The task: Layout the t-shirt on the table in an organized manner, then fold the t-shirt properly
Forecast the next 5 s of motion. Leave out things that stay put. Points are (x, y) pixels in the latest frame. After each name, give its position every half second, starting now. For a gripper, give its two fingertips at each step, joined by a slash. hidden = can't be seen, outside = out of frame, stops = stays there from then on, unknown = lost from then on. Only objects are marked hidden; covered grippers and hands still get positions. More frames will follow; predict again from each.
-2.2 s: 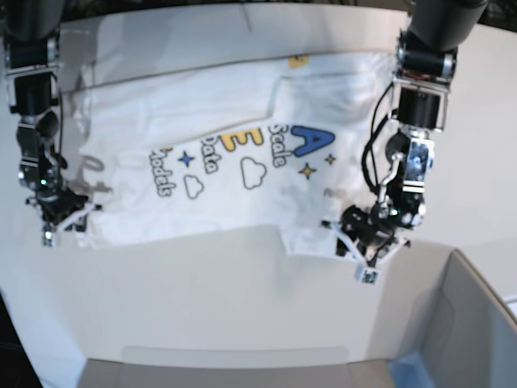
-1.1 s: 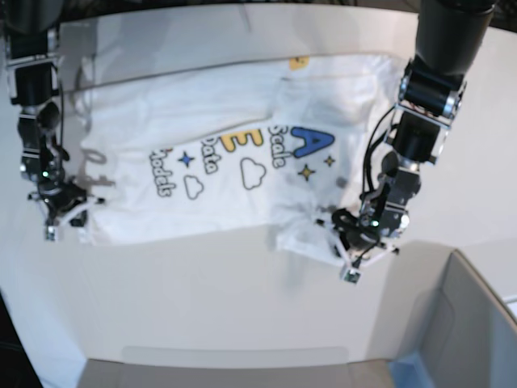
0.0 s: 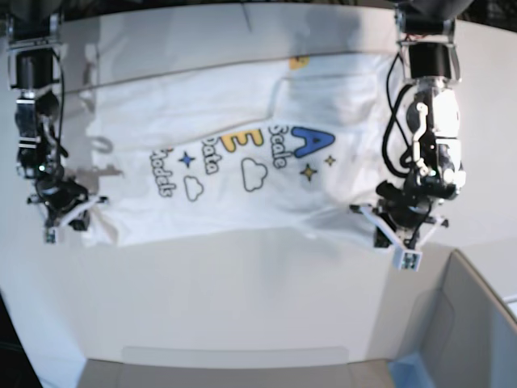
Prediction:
white printed t-shirt: (234, 150) (226, 148) (226, 140) (225, 133) (222, 127) (220, 124) (217, 120) (217, 117) stops
robot's left gripper: (368, 242)/(367, 241) (362, 211)/(361, 211) (372, 186)/(371, 186) (371, 165)/(370, 165) (385, 155)/(384, 155) (375, 129)/(374, 128) (378, 115)/(377, 114) (397, 111)/(396, 111) (393, 99)/(392, 98) stops
robot's right gripper: (79, 229)/(78, 229) (50, 225)/(49, 224) (49, 212)/(48, 211) (50, 211)/(49, 210) (47, 198)/(45, 197) (46, 190)/(45, 189) (30, 186)/(28, 185) (29, 179)/(28, 179) (37, 160)/(35, 160) (37, 149)/(36, 149) (15, 169)/outside

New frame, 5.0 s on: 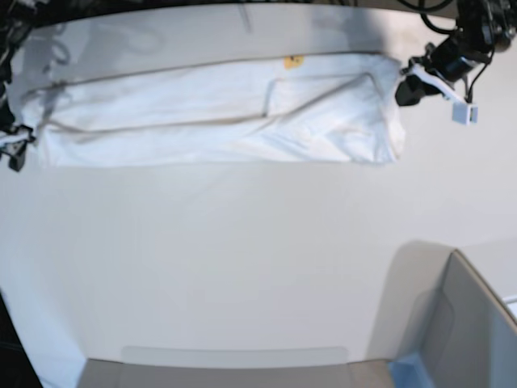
white printed t-shirt: (218, 113) (218, 113) (218, 113) (223, 115) (228, 117) (232, 120) (235, 122) (247, 119) (257, 117) stops
robot's left gripper: (390, 96)/(389, 96) (367, 94)/(366, 94) (353, 90)/(353, 90) (354, 97)/(353, 97) (354, 97)/(353, 97) (354, 98)/(353, 98) (356, 104)/(355, 104) stops
robot's right gripper: (15, 169)/outside (19, 149)/(5, 139) (25, 146)/(12, 137) (45, 150)/(30, 143) (51, 147)/(49, 146) (44, 189)/(42, 188) (98, 199)/(95, 199) (154, 174)/(151, 174) (196, 169)/(193, 170) (222, 161)/(219, 162) (244, 156)/(223, 164)

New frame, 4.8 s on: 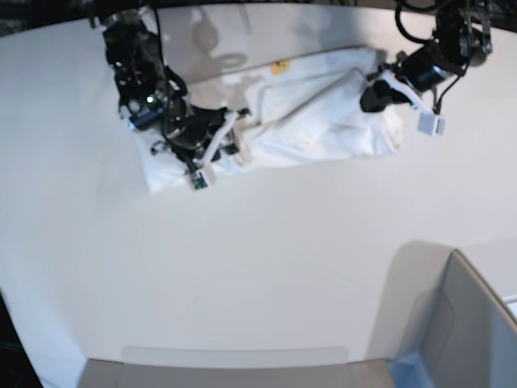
robot's left gripper: (357, 101)/(356, 101) (357, 102)/(356, 102) (356, 104)/(355, 104) (356, 107)/(355, 106) (393, 113)/(384, 114) (383, 112)/(369, 111) (371, 106)/(358, 106) (366, 102)/(353, 103) (365, 109)/(352, 108) (387, 114)/(373, 114) (384, 105)/(371, 106)
robot's right gripper: (231, 153)/(214, 157) (235, 164)/(213, 171) (155, 172)/(150, 172) (149, 174)/(144, 175) (145, 167)/(140, 167) (141, 166)/(136, 166) (136, 164)/(131, 164) stops

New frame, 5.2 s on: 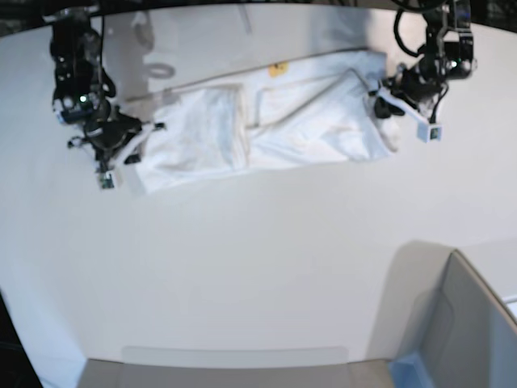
white printed t-shirt: (258, 118) (254, 123) (271, 124) (292, 120) (302, 122) stops
robot's left gripper: (382, 104)/(369, 104) (349, 99)/(347, 99) (385, 112)/(383, 112) (413, 110)/(412, 110) (420, 122)/(419, 122) (414, 128)/(412, 127) (422, 128)/(412, 125) (436, 133)/(423, 134) (420, 130)/(407, 128) (433, 129)/(413, 127) (432, 111)/(414, 110)
robot's right gripper: (134, 161)/(129, 161) (133, 162)/(129, 163) (141, 171)/(136, 171) (110, 185)/(106, 185) (117, 164)/(112, 164) (150, 152)/(145, 153) (150, 150)/(145, 150) stops

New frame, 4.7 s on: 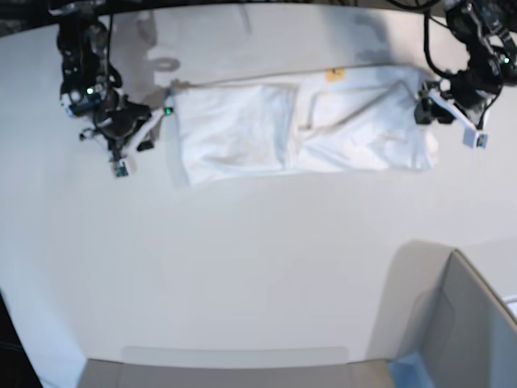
robot's left gripper: (436, 115)/(416, 112) (436, 116)/(418, 114) (450, 133)/(434, 136) (433, 125)/(417, 136) (431, 125)/(414, 135) (441, 120)/(423, 124) (443, 109)/(422, 115) (444, 111)/(424, 118) (460, 115)/(438, 116) (481, 112)/(459, 115) (465, 116)/(443, 116)

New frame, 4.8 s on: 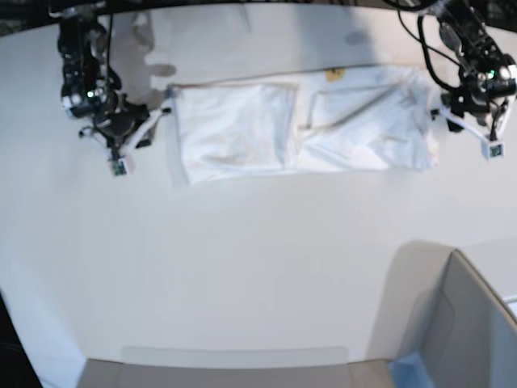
white printed t-shirt: (304, 124) (304, 124) (304, 124) (304, 124) (304, 124) (303, 128) (301, 132) (312, 127) (325, 127) (311, 128) (303, 133)
robot's left gripper: (473, 118)/(451, 120) (454, 118)/(453, 118) (457, 118)/(443, 118) (423, 134)/(409, 132) (423, 129)/(409, 127) (425, 119)/(413, 119) (390, 127)/(389, 127) (438, 114)/(437, 114) (439, 130)/(438, 130) (379, 143)/(378, 142) (350, 156)/(349, 155)
robot's right gripper: (144, 144)/(139, 145) (144, 144)/(140, 145) (144, 144)/(139, 144) (144, 144)/(139, 144) (144, 143)/(139, 144) (134, 145)/(130, 145) (134, 145)/(129, 146) (140, 145)/(136, 146) (160, 144)/(156, 145) (185, 139)/(180, 140) (195, 140)/(191, 142)

